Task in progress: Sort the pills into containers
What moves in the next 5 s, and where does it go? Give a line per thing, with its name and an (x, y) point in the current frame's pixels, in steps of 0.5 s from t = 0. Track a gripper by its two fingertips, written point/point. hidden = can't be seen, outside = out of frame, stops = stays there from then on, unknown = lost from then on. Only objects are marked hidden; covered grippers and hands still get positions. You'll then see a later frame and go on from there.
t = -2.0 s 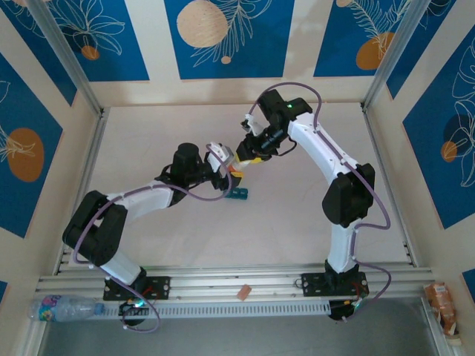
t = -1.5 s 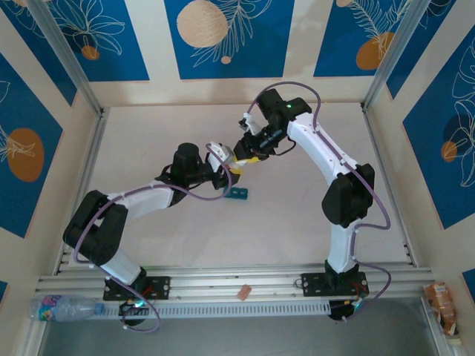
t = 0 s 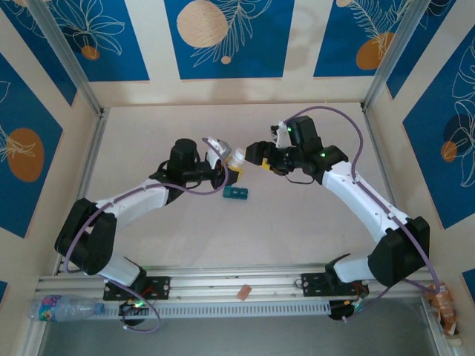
robot's right gripper: (245, 157)/(260, 163) (237, 150)/(251, 157) (236, 153)/(244, 157) (239, 152)/(245, 152) (248, 144)/(260, 146) (240, 148)/(254, 155) (235, 150)/(243, 154) (236, 151)/(242, 151) (237, 150)/(242, 149) (242, 150)/(247, 148) (252, 149)/(258, 148)

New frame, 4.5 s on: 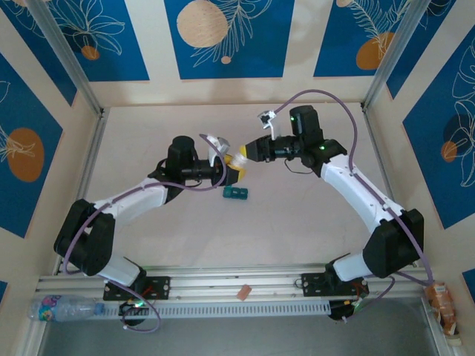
white pill bottle with orange label: (238, 161) (239, 159) (234, 164) (229, 166) (228, 168) (224, 169) (220, 172) (217, 179) (214, 188) (214, 193) (214, 192)
white bottle cap: (244, 154) hidden hidden hidden (296, 205) stops
robot's left gripper: (240, 164)/(244, 171) (240, 163)/(244, 170) (235, 167)/(240, 174) (230, 170)/(236, 176) (228, 171)/(234, 178) (225, 172)/(231, 178) (220, 174)/(227, 181) (214, 184)/(222, 190) (213, 195)/(220, 200) (213, 202)/(221, 205) (212, 201)/(220, 205)
robot's right gripper: (242, 150)/(247, 147) (253, 149)/(258, 148) (280, 178)/(288, 180) (295, 193)/(303, 198) (290, 197)/(306, 205) (278, 181)/(298, 190) (261, 176)/(280, 181) (251, 177)/(268, 180) (242, 183)/(259, 183) (242, 188)/(259, 187) (242, 190)/(258, 189)

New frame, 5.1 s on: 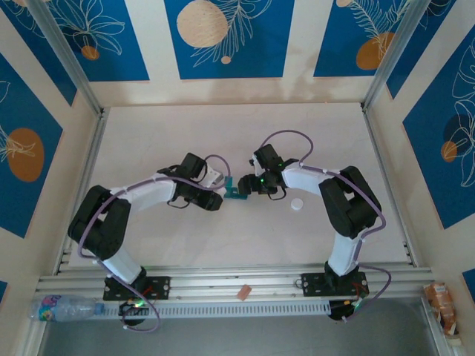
robot's left gripper: (212, 201)/(220, 205) (212, 201)/(220, 205) (213, 199)/(221, 204) (212, 197)/(220, 203) (211, 196)/(219, 202) (212, 195)/(219, 202) (211, 194)/(218, 201) stops

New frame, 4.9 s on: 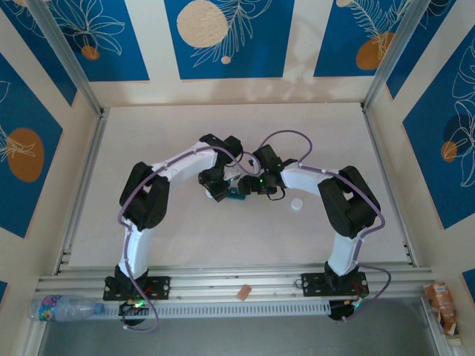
white pill bottle with orange label: (216, 191) (217, 192) (217, 193) (217, 193) (217, 192) (217, 190) (220, 182) (222, 168) (225, 162) (224, 165) (224, 168)
robot's left gripper: (210, 191)/(217, 199) (210, 193)/(217, 201) (211, 193)/(218, 201) (210, 196)/(217, 204) (211, 196)/(219, 204) (211, 195)/(219, 202) (216, 185)/(224, 193) (219, 168)/(227, 177) (228, 156)/(236, 167) (225, 160)/(233, 171) (224, 163)/(232, 173)
robot's right gripper: (242, 191)/(258, 190) (242, 191)/(258, 190) (242, 191)/(258, 190) (242, 190)/(258, 190) (242, 190)/(258, 190) (243, 189)/(259, 190) (251, 181)/(268, 183) (272, 178)/(290, 182) (288, 182)/(306, 188) (286, 194)/(304, 198) (288, 202)/(304, 205)

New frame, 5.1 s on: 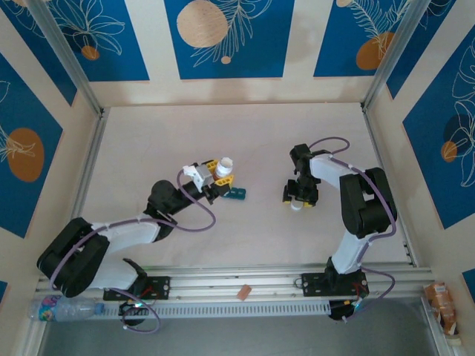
white pill bottle with orange label: (223, 168) (226, 171) (226, 173) (231, 170) (234, 169) (235, 170) (235, 170) stops
white bottle cap: (297, 204) (296, 205) (276, 174) (265, 161) (253, 156) (244, 160) (242, 163) (241, 167) stops
robot's left gripper: (225, 164)/(232, 174) (227, 168)/(234, 177) (228, 170)/(234, 179) (230, 168)/(236, 177) (236, 166)/(241, 175) (236, 167)/(242, 176) (237, 167)/(242, 176) (238, 169)/(242, 179) (240, 173)/(244, 183) stops
robot's right gripper: (289, 202)/(304, 204) (292, 203)/(301, 204) (272, 173)/(281, 174) (259, 150)/(268, 150) (247, 154)/(255, 153) (241, 160)/(249, 158) (237, 163)/(245, 162) (237, 166)/(245, 165) (237, 171)/(245, 169) (235, 172)/(244, 173) (232, 169)/(244, 171)

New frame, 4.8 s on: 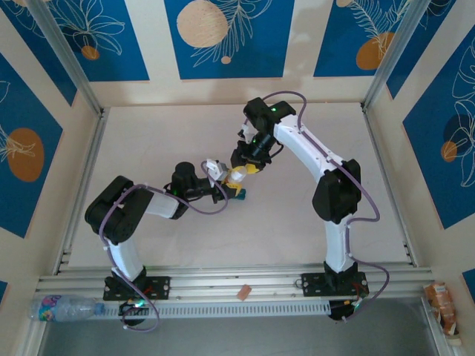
robot's right gripper: (234, 171)/(244, 173) (229, 162)/(248, 167) (248, 138)/(264, 144) (241, 151)/(257, 150) (237, 162)/(252, 159) (237, 164)/(248, 163) (239, 164)/(246, 161) (238, 167)/(246, 164) (238, 168)/(246, 167) (237, 169)/(245, 168) (236, 169)/(245, 171)

